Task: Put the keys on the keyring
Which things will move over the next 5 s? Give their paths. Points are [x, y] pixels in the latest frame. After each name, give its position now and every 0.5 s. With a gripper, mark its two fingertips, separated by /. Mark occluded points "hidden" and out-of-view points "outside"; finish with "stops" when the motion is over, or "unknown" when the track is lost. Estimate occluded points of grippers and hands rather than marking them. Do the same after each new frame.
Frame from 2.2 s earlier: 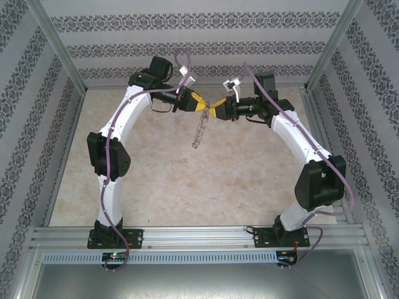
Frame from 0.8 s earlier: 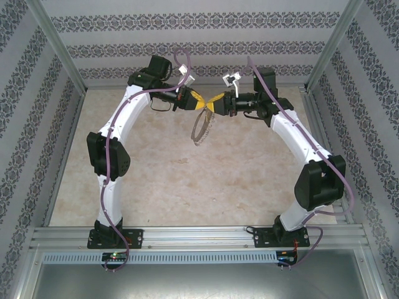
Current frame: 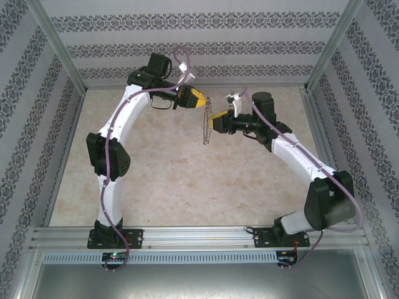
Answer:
metal keyring plate with small rings: [208, 120] [206, 121] [205, 121] [204, 121] [204, 121] [204, 119] [205, 122] [205, 121] [207, 116] [199, 122] [194, 128]
key with yellow tag: [209, 113] [208, 112] [208, 113] [208, 114] [209, 115] [208, 114] [208, 114] [209, 114] [212, 110] [208, 114] [204, 121]
robot's left gripper: [205, 103]/[205, 103] [205, 102]/[205, 102] [205, 102]/[205, 102] [205, 102]/[205, 102] [205, 102]/[205, 102] [205, 102]/[205, 102] [205, 101]/[205, 101] [205, 101]/[205, 101] [201, 94]/[201, 99] [192, 94]/[192, 100] [192, 101]/[191, 106]
robot's right gripper: [209, 121]/[213, 118] [203, 120]/[209, 116] [206, 117]/[206, 117] [201, 124]/[206, 119] [219, 107]/[222, 105] [212, 101]/[214, 100] [207, 104]/[209, 103] [206, 102]/[206, 102] [211, 96]/[211, 96] [204, 100]/[204, 100] [205, 116]/[205, 115]

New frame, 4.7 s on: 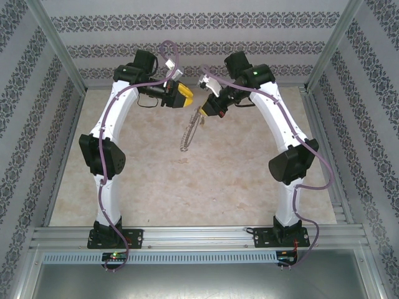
metal keyring plate with small rings: [191, 128] [196, 128] [205, 127] [206, 132] [204, 132] [205, 127] [208, 123] [210, 121] stops
key with yellow tag: [202, 120] [206, 121] [209, 122] [209, 123] [208, 122] [207, 122] [209, 118] [211, 114] stops
robot's left gripper: [192, 97]/[192, 102] [195, 104]/[194, 108] [200, 110]/[200, 114] [202, 112]/[201, 116] [204, 114]/[203, 116] [203, 115]/[203, 115] [206, 111]/[206, 111] [207, 107]/[207, 107] stops
robot's right gripper: [202, 111]/[202, 111] [205, 115]/[205, 115] [205, 113]/[205, 113] [204, 113]/[205, 113] [204, 113]/[204, 113] [205, 113]/[205, 113] [222, 106]/[226, 103] [211, 104]/[213, 102] [211, 110]/[213, 109] [209, 111]/[209, 111] [216, 111]/[218, 110]

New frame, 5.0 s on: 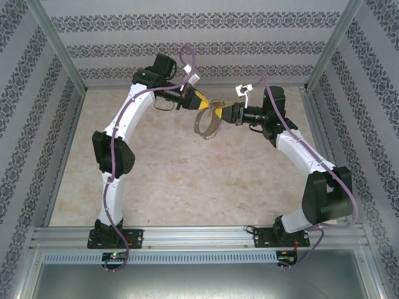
metal keyring plate with small rings: [210, 120] [210, 120] [209, 120] [198, 121] [204, 121] [204, 121] [204, 122] [205, 122] [208, 122] [206, 122] [204, 123]
key with yellow tag: [211, 113] [210, 114] [208, 116] [201, 119] [210, 117] stops
robot's right gripper: [216, 112]/[218, 110] [211, 111]/[213, 110] [211, 112]/[211, 112] [203, 115]/[203, 115] [212, 116]/[213, 115] [213, 110]/[214, 109] [209, 110]/[210, 109] [209, 108]/[210, 107] [212, 103]/[214, 102] [211, 103]/[213, 103] [210, 105]/[210, 105]

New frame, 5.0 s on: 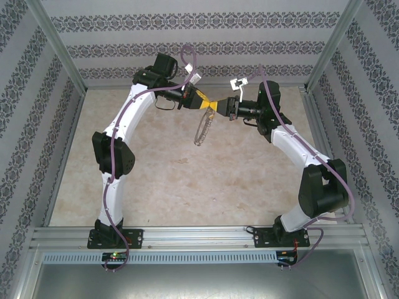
metal keyring plate with small rings: [204, 123] [209, 118] [209, 127] [207, 133] [205, 130] [202, 131] [204, 131] [207, 129] [209, 125] [208, 121] [204, 122]
key with yellow tag: [211, 115] [214, 111] [212, 120] [210, 128] [208, 126] [208, 125] [208, 125] [209, 123] [211, 118] [210, 118] [208, 120]
robot's left gripper: [209, 104]/[209, 105] [198, 95]/[198, 102] [195, 102]/[195, 106] [199, 112]/[199, 116] [203, 115]/[202, 119] [203, 116]/[203, 117] [204, 114]/[204, 114] [205, 111]/[205, 111] [207, 105]/[207, 105] stops
robot's right gripper: [210, 105]/[211, 105] [213, 99]/[213, 99] [206, 112]/[206, 112] [206, 117]/[206, 117] [205, 116]/[205, 116] [205, 114]/[205, 114] [205, 112]/[206, 111] [215, 106]/[218, 101] [212, 117]/[216, 113] [210, 115]/[211, 114] [207, 117]/[207, 116]

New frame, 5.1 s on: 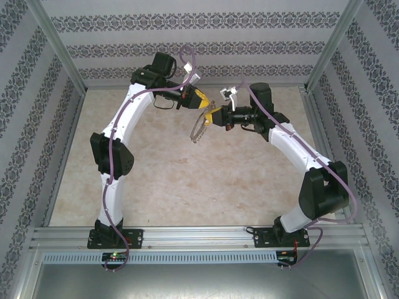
metal keyring plate with small rings: [203, 122] [206, 122] [206, 122] [205, 121] [205, 120] [206, 120] [207, 120] [205, 122] [203, 125] [202, 129] [203, 133]
key with yellow tag: [207, 121] [211, 117] [212, 115] [209, 114] [208, 113] [211, 113] [213, 113] [212, 116] [210, 121] [208, 124] [212, 131]
robot's left gripper: [208, 104]/[208, 104] [208, 103]/[208, 103] [208, 103]/[208, 103] [207, 103]/[207, 103] [207, 102]/[207, 102] [207, 102]/[207, 102] [205, 100]/[205, 105] [193, 99]/[193, 105] [197, 104]/[196, 109] [204, 110]/[203, 115] [205, 114]/[205, 114]
robot's right gripper: [206, 117]/[206, 117] [210, 118]/[213, 115] [214, 110]/[216, 108] [209, 109]/[211, 107] [209, 107]/[210, 105] [210, 103]/[210, 102] [209, 101]/[210, 100] [204, 108]/[204, 108] [207, 112]/[207, 112] [205, 111]/[205, 111] [205, 110]/[205, 109]

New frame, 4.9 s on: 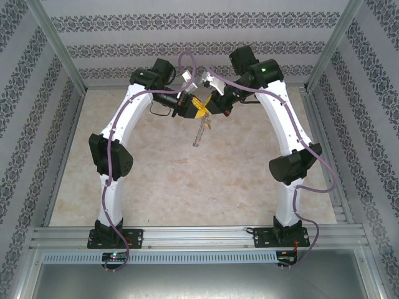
metal keyring plate with small rings: [201, 125] [211, 162] [211, 162] [211, 162] [211, 162] [211, 162] [211, 162] [211, 162] [209, 162] [219, 150] [228, 138]
key with yellow tag: [208, 124] [227, 161] [227, 161] [227, 161] [227, 161] [227, 161] hidden hidden [226, 166] [225, 149] [225, 133]
robot's left gripper: [205, 113]/[204, 115] [206, 116]/[206, 116] [210, 123]/[211, 127] [215, 131]/[218, 136] [227, 150]/[230, 156] [227, 153]/[231, 158] [229, 155]/[233, 160] [229, 157]/[232, 161] [229, 160]/[231, 162] [232, 160]/[232, 160] [224, 132]/[224, 132]
robot's right gripper: [204, 110]/[204, 110] [211, 112]/[214, 107] [228, 137]/[235, 139] [234, 143]/[242, 147] [254, 136]/[262, 142] [253, 133]/[259, 139] [253, 133]/[259, 139] [253, 132]/[259, 139] [254, 133]/[260, 139] [253, 131]/[259, 137] [251, 119]/[257, 124]

